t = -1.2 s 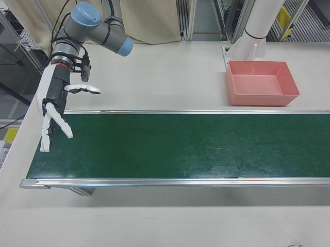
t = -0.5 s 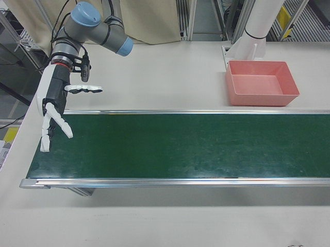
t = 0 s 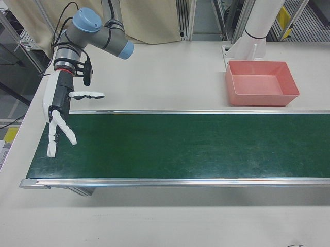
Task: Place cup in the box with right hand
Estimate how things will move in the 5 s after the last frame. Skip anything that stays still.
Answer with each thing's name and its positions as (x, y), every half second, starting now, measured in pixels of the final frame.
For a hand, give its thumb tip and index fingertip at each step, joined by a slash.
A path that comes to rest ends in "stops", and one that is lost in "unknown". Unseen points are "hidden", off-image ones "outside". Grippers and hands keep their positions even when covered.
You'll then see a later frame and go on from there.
blue plastic cup: hidden hidden hidden hidden hidden (329, 138) (305, 137) (270, 136) (235, 136) (202, 135) (171, 134)
white five-fingered robot hand: (104, 96)/(75, 144) (112, 103)/(83, 156) (120, 108)/(91, 163) (125, 109)/(101, 162) (128, 109)/(106, 161) (129, 108)/(107, 160) (135, 110)/(115, 159) (143, 113)/(126, 160) (151, 115)/(138, 160) (157, 115)/(146, 159) (162, 114)/(153, 156)

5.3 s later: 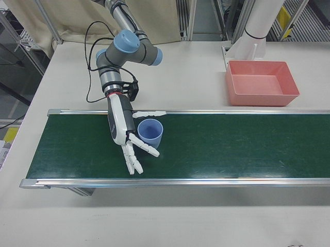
blue plastic cup: (150, 133) (154, 118) (163, 102) (208, 83) (252, 64) (270, 55) (261, 67) (249, 86) (246, 89) stops
white five-fingered robot hand: (165, 113)/(158, 155) (162, 101)/(166, 138) (166, 88)/(180, 120) (208, 71)/(225, 97) (249, 54)/(269, 73) (267, 46)/(289, 65) (270, 42)/(290, 66) (273, 37)/(289, 66) (244, 45)/(250, 81) (209, 56)/(203, 99) (183, 64)/(168, 112)

